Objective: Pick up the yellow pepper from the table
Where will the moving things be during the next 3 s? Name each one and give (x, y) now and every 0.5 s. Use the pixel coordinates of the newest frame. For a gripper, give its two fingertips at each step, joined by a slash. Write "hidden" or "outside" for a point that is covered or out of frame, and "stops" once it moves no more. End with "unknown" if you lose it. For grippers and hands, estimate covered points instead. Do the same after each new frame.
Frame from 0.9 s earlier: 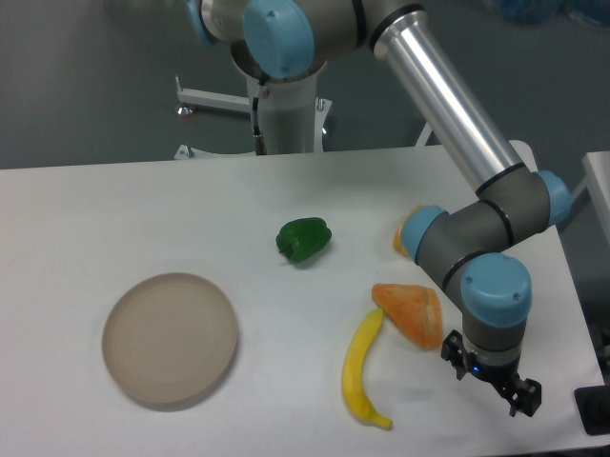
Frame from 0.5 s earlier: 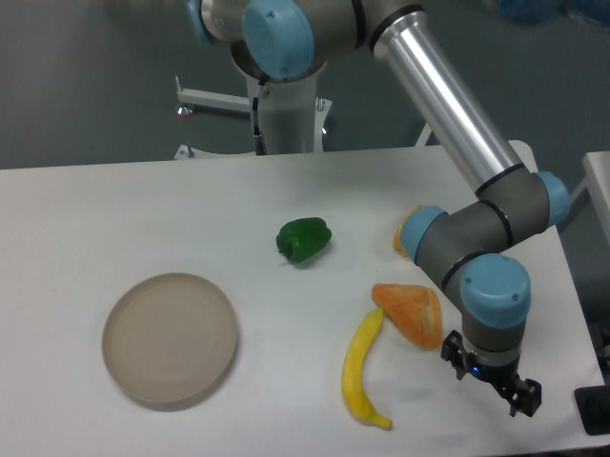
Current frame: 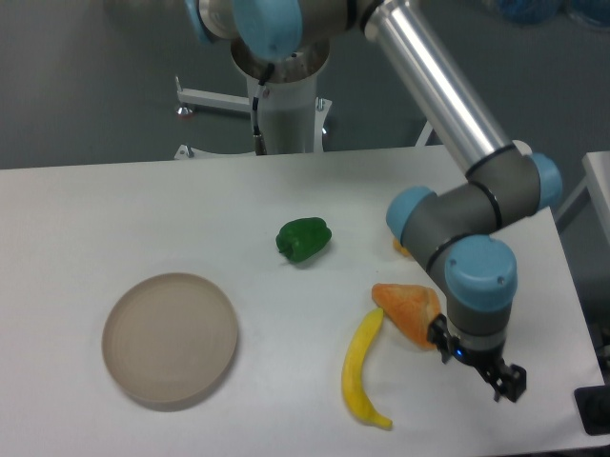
gripper: (498, 397)/(450, 362) (466, 314)/(422, 280) (435, 263)/(397, 229) (450, 245)/(412, 214) (439, 244)/(402, 213) (434, 244)/(398, 214) (427, 237)/(412, 224)

